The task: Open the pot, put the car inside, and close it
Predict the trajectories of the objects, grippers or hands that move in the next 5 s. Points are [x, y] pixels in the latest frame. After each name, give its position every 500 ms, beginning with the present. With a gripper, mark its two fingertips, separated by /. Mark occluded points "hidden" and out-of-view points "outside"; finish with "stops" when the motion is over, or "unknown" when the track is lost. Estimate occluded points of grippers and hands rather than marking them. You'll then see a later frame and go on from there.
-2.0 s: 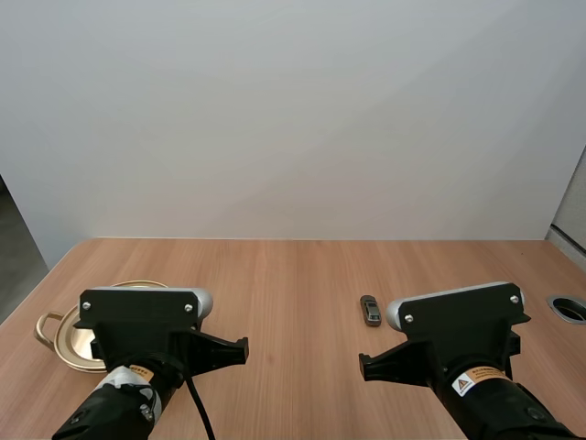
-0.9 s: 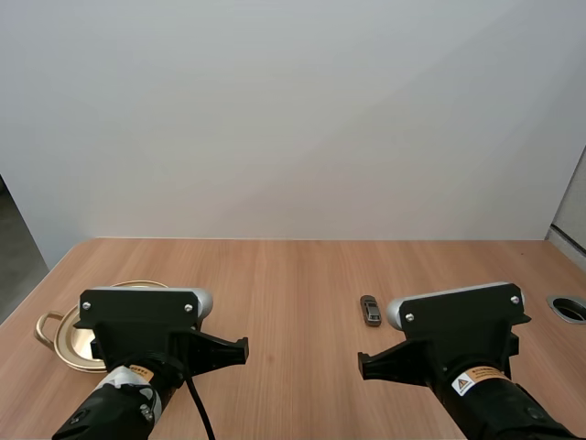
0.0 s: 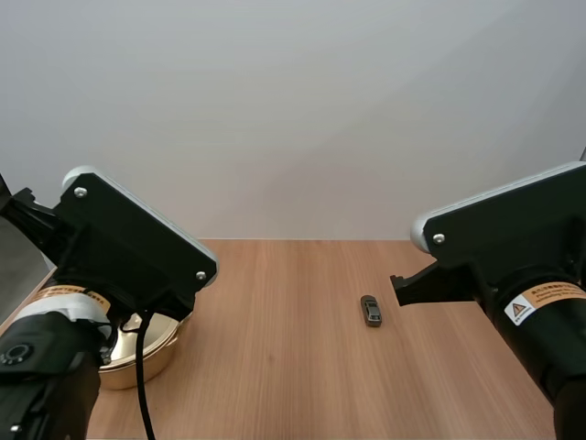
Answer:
gold lid with black knob: [118, 324] [118, 324] [118, 324] [118, 324] [118, 324] [119, 325] [124, 310] [127, 245] [118, 143] [110, 41] [108, 0]
robot's left gripper: [136, 214]/[136, 214] [85, 163]/[85, 163] [78, 157]/[78, 157] [94, 224]/[131, 239] [98, 270]/[133, 285] [100, 299]/[133, 314] [115, 318]/[130, 325] [126, 212]/[143, 218] outside outside outside
robot's right gripper: [452, 220]/[452, 220] [423, 282]/[423, 282] [406, 290]/[406, 290] [406, 290]/[406, 290] [406, 290]/[406, 290] [406, 290]/[406, 290] [406, 290]/[406, 290] [413, 270]/[413, 270] [374, 239]/[412, 229] [361, 286]/[396, 277] [354, 314]/[386, 306]

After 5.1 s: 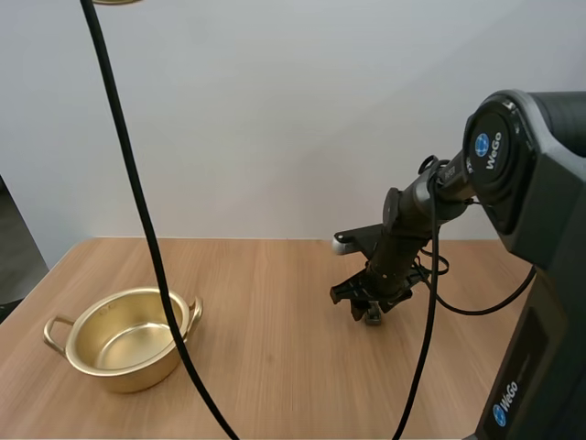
gold lid with black knob: [108, 0] [108, 0] hidden hidden [102, 6] [109, 117] [121, 274] [133, 317] stops
dark gray toy car: [371, 311] [326, 267] [171, 252] [124, 317] [126, 348] [127, 359] [127, 359] hidden hidden hidden hidden
robot's left gripper: outside outside outside outside outside [52, 128]/[82, 135] [111, 274]/[132, 277] [121, 315]/[139, 319] [113, 322]/[151, 330] [111, 196]/[162, 202] [132, 134]/[195, 135]
robot's right gripper: [356, 318]/[384, 311] [315, 270]/[331, 264] [166, 264]/[181, 254] [118, 346]/[130, 329] [129, 342]/[152, 308] [237, 220]/[237, 220] [344, 128]/[344, 128] [352, 123]/[352, 123] [357, 127]/[357, 127] [364, 104]/[364, 104] [385, 74]/[385, 74]

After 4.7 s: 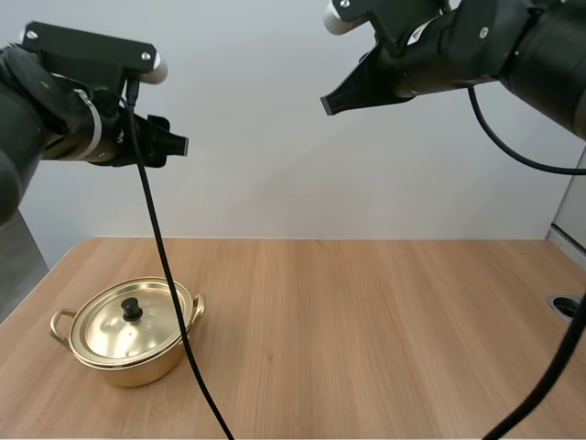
robot's left gripper: [103, 137]/[161, 146] [156, 141]/[221, 139] [135, 232]/[200, 235] [158, 312]/[214, 310] [165, 312]/[220, 312] [165, 312]/[220, 312] [165, 312]/[220, 312] [165, 312]/[220, 312] [169, 316]/[224, 315] [175, 316]/[220, 315] [177, 284]/[177, 284]
robot's right gripper: [365, 81]/[365, 81] [417, 75]/[417, 75] [440, 243]/[440, 243] [437, 326]/[437, 326] [431, 336]/[431, 336] [415, 313]/[415, 313] [403, 327]/[403, 327] [418, 326]/[418, 326] stops

